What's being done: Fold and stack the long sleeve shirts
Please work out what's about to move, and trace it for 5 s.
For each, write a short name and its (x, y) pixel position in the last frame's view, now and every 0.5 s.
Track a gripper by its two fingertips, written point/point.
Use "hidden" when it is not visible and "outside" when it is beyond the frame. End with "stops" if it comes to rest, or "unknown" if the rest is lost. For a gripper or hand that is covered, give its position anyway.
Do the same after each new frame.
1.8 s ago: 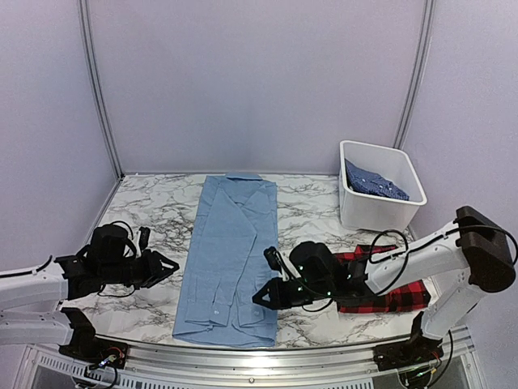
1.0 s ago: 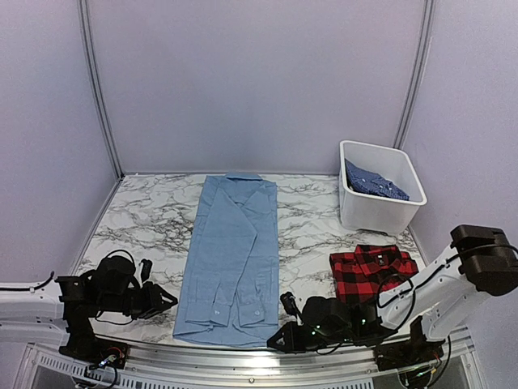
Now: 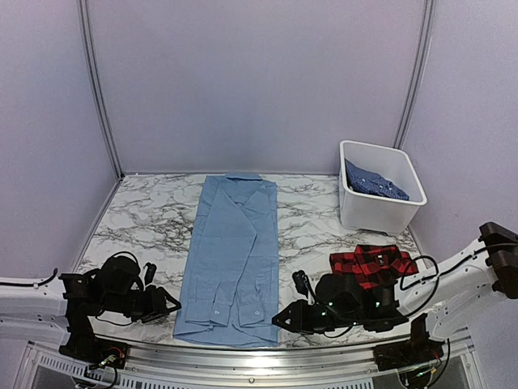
light blue long sleeve shirt: (232, 261) (233, 261) (234, 261) (235, 261) (235, 261) (235, 261) (235, 256) (235, 247) (234, 227) stops
robot's left gripper: (169, 312)/(180, 307) (177, 312)/(189, 309) (183, 317)/(193, 314) (184, 320)/(194, 317) (182, 323)/(194, 320) (190, 323)/(193, 322) (189, 319)/(189, 319) (193, 285)/(193, 285) (200, 239)/(200, 239) (205, 233)/(205, 233) (203, 228)/(203, 228)
robot's right gripper: (273, 320)/(278, 321) (272, 325)/(281, 327) (272, 323)/(281, 326) (276, 321)/(284, 324) (273, 320)/(281, 322) (275, 320)/(281, 322) (273, 316)/(273, 316) (269, 275)/(269, 275) (269, 236)/(269, 236) (269, 233)/(269, 233) (267, 227)/(267, 228)

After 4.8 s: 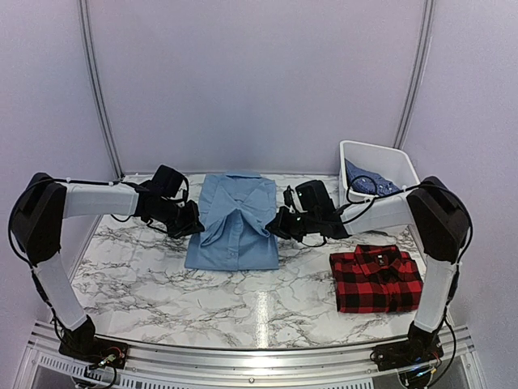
robot's left gripper: (203, 229)/(203, 229) (192, 229)/(207, 221) (186, 218)/(198, 211) (197, 233)/(204, 229) (199, 238)/(206, 235) (200, 228)/(208, 225) (207, 219)/(208, 218) (202, 216)/(202, 216) (199, 220)/(201, 219) (191, 208)/(200, 204) (215, 227)/(224, 223)
robot's right gripper: (267, 227)/(267, 227) (264, 225)/(275, 231) (256, 210)/(267, 213) (232, 236)/(237, 236) (244, 234)/(254, 234) (247, 218)/(257, 217) (244, 223)/(253, 221) (241, 226)/(255, 221) (246, 219)/(262, 214) (255, 211)/(265, 209) (266, 230)/(275, 228)

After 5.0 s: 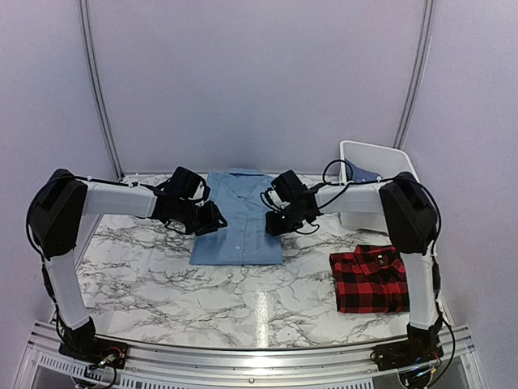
robot's left gripper: (217, 228)/(226, 224) (219, 244)/(228, 239) (218, 242)/(226, 238) (194, 246)/(203, 242) (187, 259)/(196, 256) (184, 260)/(192, 258) (187, 264)/(194, 262) (192, 264)/(194, 263) stops
robot's right gripper: (267, 230)/(276, 228) (256, 247)/(265, 244) (272, 261)/(281, 260) (281, 262)/(290, 261) (280, 266)/(287, 265) (276, 265)/(282, 264) (275, 265)/(282, 264) (274, 265)/(282, 264) (277, 266)/(285, 264) (278, 267)/(284, 265) (283, 266)/(283, 266)

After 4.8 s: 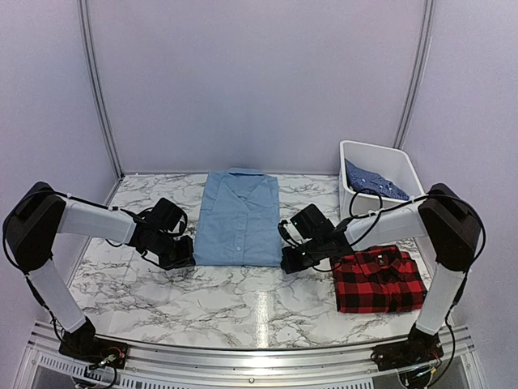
light blue long sleeve shirt: (239, 220) (239, 225) (235, 226) (232, 220) (232, 224) (236, 239) (239, 247) stops
robot's left gripper: (194, 263)/(194, 263) (191, 262)/(191, 262) (185, 229)/(185, 229) (207, 200)/(207, 200) (208, 219)/(208, 219) (202, 253)/(202, 253) (200, 248)/(200, 248) stops
robot's right gripper: (282, 266)/(282, 266) (285, 268)/(285, 268) (279, 226)/(279, 226) (279, 195)/(279, 195) (276, 211)/(278, 211) (281, 229)/(286, 229) (281, 233)/(288, 233) (276, 236)/(282, 236) (278, 231)/(285, 232) stops

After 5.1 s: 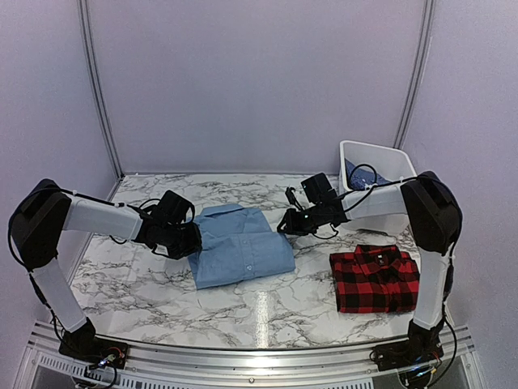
light blue long sleeve shirt: (239, 247) (239, 247) (239, 247) (233, 238) (219, 211) (238, 246) (244, 260) (243, 244) (240, 230) (239, 226) (241, 231)
robot's left gripper: (200, 247)/(200, 247) (201, 246)/(201, 246) (201, 246)/(201, 246) (189, 221)/(189, 221) (184, 213)/(184, 213) (198, 243)/(198, 243) (194, 254)/(194, 254) (193, 232)/(193, 232) (189, 203)/(189, 203) (197, 216)/(197, 216) (201, 210)/(201, 210)
robot's right gripper: (278, 229)/(283, 230) (278, 232)/(283, 232) (279, 234)/(279, 234) (264, 195)/(264, 195) (245, 198)/(245, 198) (268, 232)/(268, 232) (284, 228)/(284, 228) (278, 198)/(278, 198) (270, 175)/(270, 175) (265, 205)/(265, 205) (273, 203)/(273, 203)

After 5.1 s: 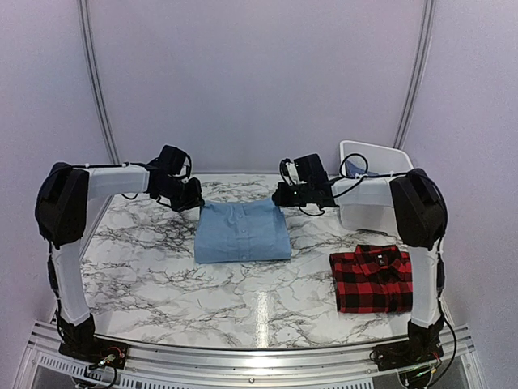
robot's left gripper: (203, 203)/(203, 203) (206, 207)/(209, 205) (192, 193)/(200, 189) (211, 243)/(215, 242) (209, 241)/(212, 240) (213, 228)/(215, 227) (204, 239)/(204, 239) (205, 232)/(206, 231) (220, 190)/(221, 190) (215, 201)/(215, 201) (204, 196)/(213, 190)
robot's right gripper: (274, 198)/(274, 198) (284, 200)/(285, 200) (276, 193)/(285, 193) (239, 240)/(246, 237) (244, 238)/(256, 234) (239, 221)/(252, 217) (247, 212)/(264, 207) (249, 205)/(265, 203) (250, 200)/(266, 198) (262, 198)/(275, 198) (270, 197)/(284, 198)

